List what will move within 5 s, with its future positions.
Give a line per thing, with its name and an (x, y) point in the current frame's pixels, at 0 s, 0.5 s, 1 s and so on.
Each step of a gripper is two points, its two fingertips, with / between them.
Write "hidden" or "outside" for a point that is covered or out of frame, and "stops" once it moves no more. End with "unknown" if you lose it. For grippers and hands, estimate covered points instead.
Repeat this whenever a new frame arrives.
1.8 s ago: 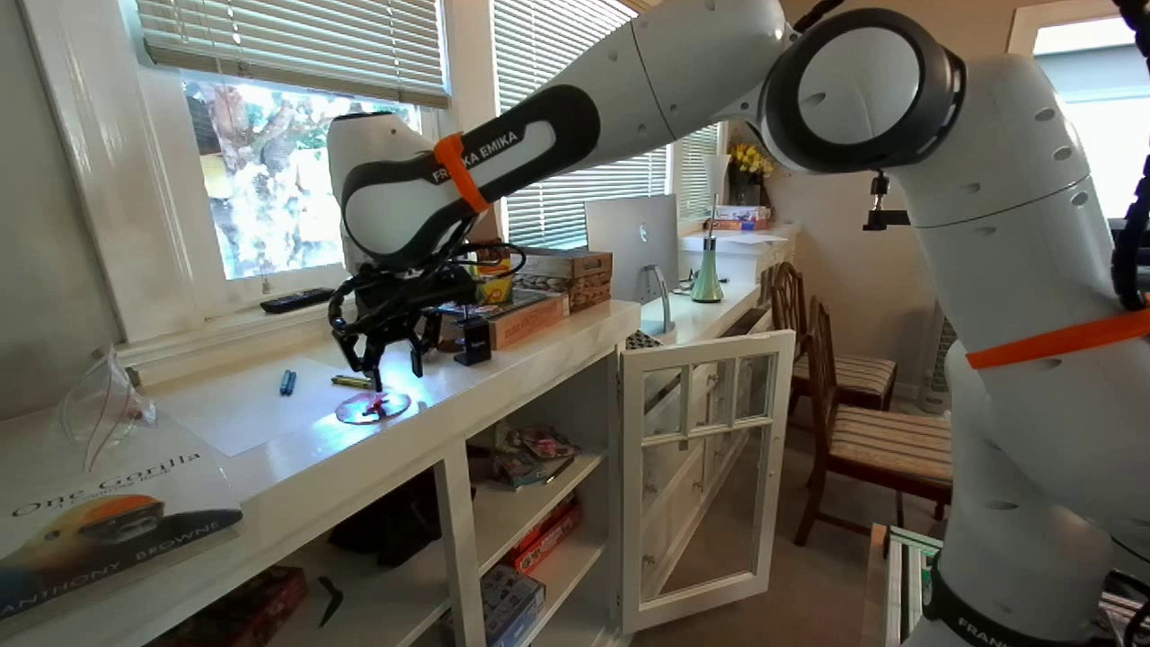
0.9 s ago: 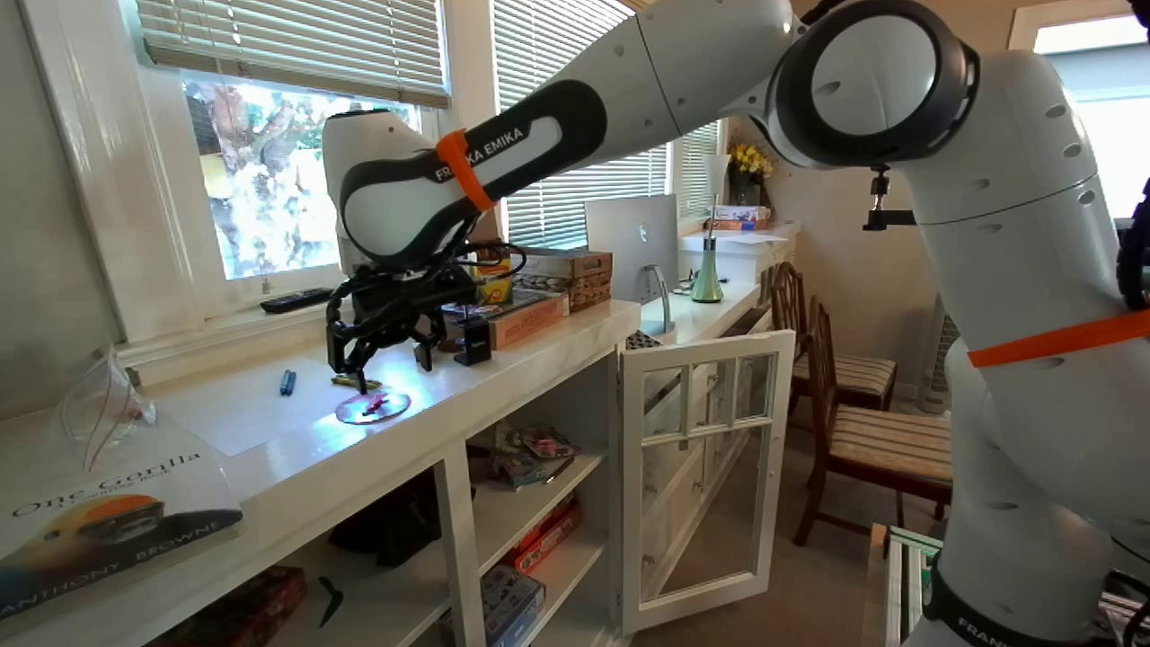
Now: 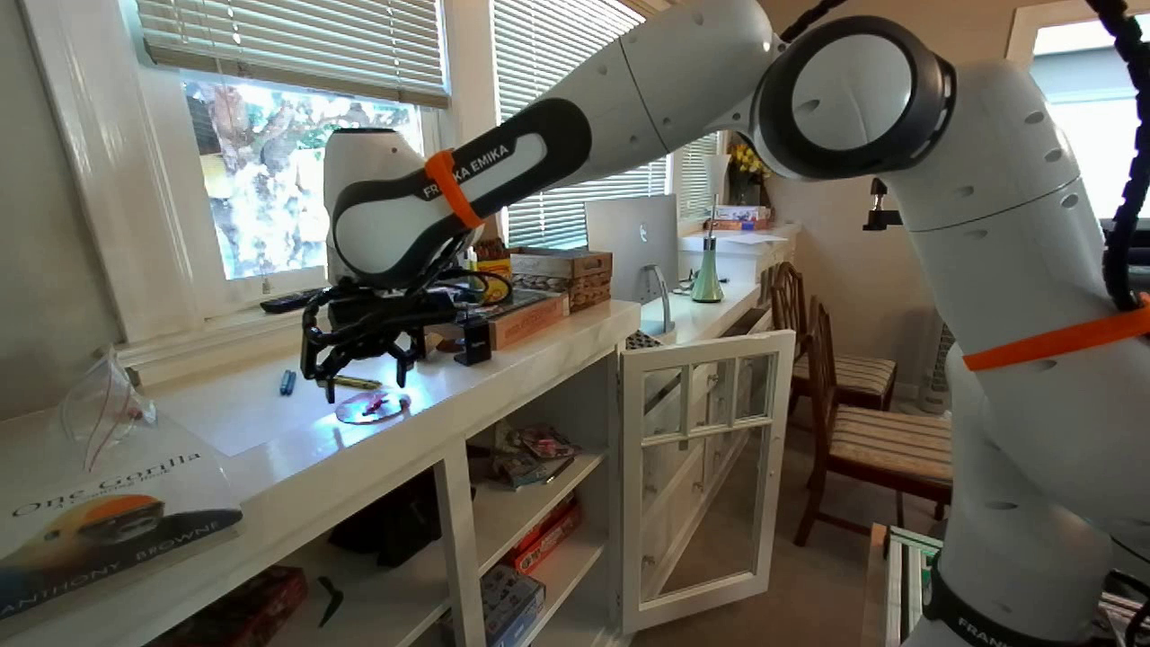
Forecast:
gripper: (400, 384)/(336, 399) (395, 388)/(329, 400) (392, 387)/(326, 398) (387, 387)/(321, 399) (390, 393)/(324, 407) (390, 396)/(324, 411) (388, 394)/(322, 408) (381, 392)/(315, 405) (374, 391)/(308, 404) (367, 392)/(300, 405) (360, 393)/(292, 406)

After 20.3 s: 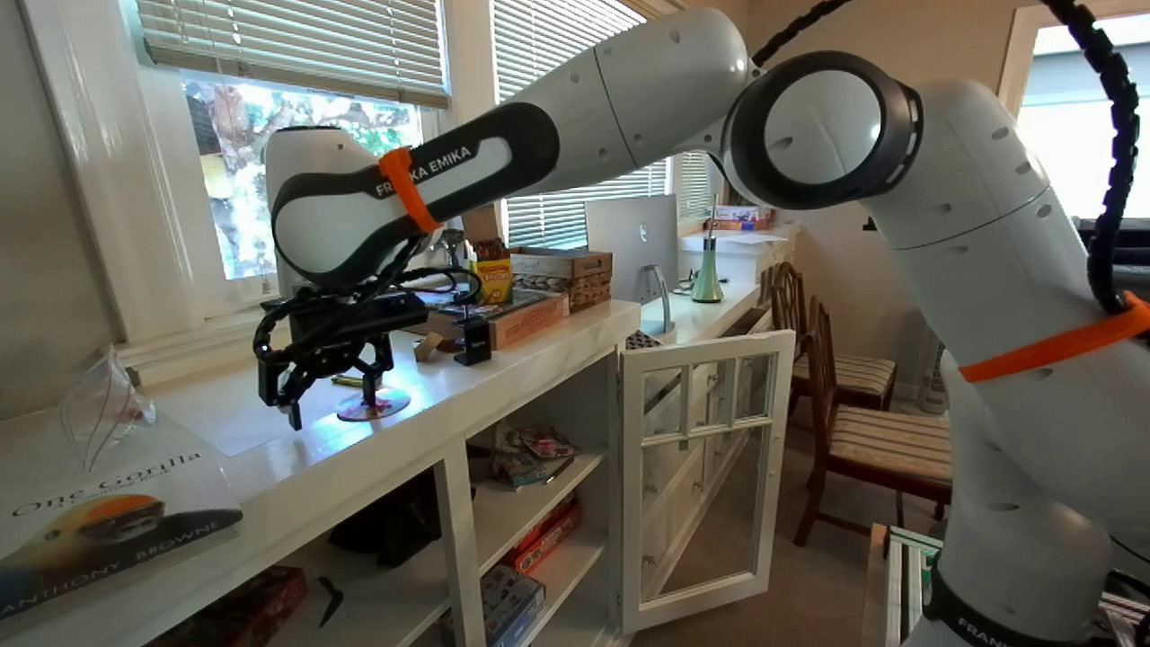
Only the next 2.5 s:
gripper: (369, 401)/(302, 425) (378, 395)/(313, 421) (388, 391)/(324, 419) (409, 365)/(347, 393) (416, 349)/(354, 375) unknown

